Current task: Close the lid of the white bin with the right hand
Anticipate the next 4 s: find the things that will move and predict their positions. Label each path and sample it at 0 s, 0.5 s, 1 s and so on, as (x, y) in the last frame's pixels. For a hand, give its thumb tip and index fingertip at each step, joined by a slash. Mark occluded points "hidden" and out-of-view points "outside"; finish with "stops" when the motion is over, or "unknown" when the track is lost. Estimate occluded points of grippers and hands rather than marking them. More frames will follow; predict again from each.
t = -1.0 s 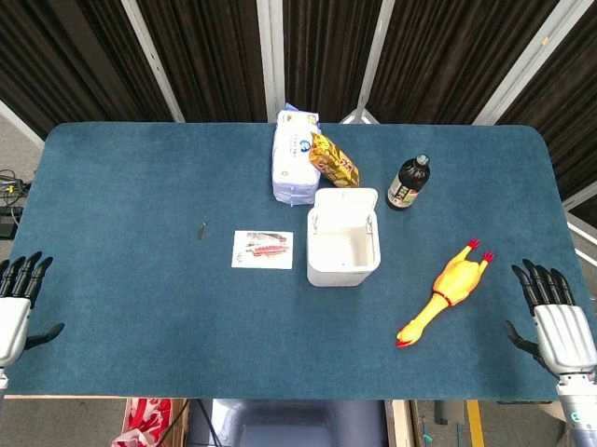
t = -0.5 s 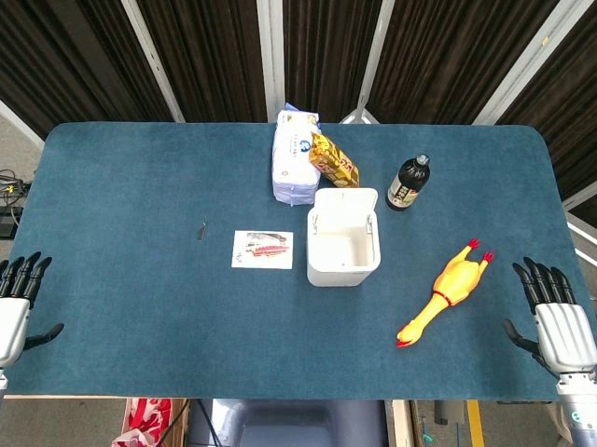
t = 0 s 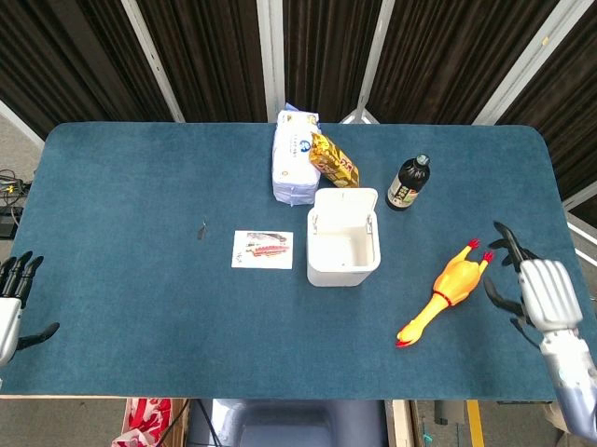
white bin lid: (345, 204) (345, 204) (345, 204) (345, 206) (344, 212) (343, 231) (343, 238) stops
left robot hand: (59, 324)/(42, 257) (63, 323)/(48, 256) stops
right robot hand: (486, 277)/(495, 223) (455, 222)/(452, 177) (413, 197)/(400, 156) (383, 213)/(365, 190) (371, 230)/(349, 209) (368, 256)/(345, 237) (362, 269)/(340, 251) (360, 270)/(339, 252) (398, 266)/(392, 216)

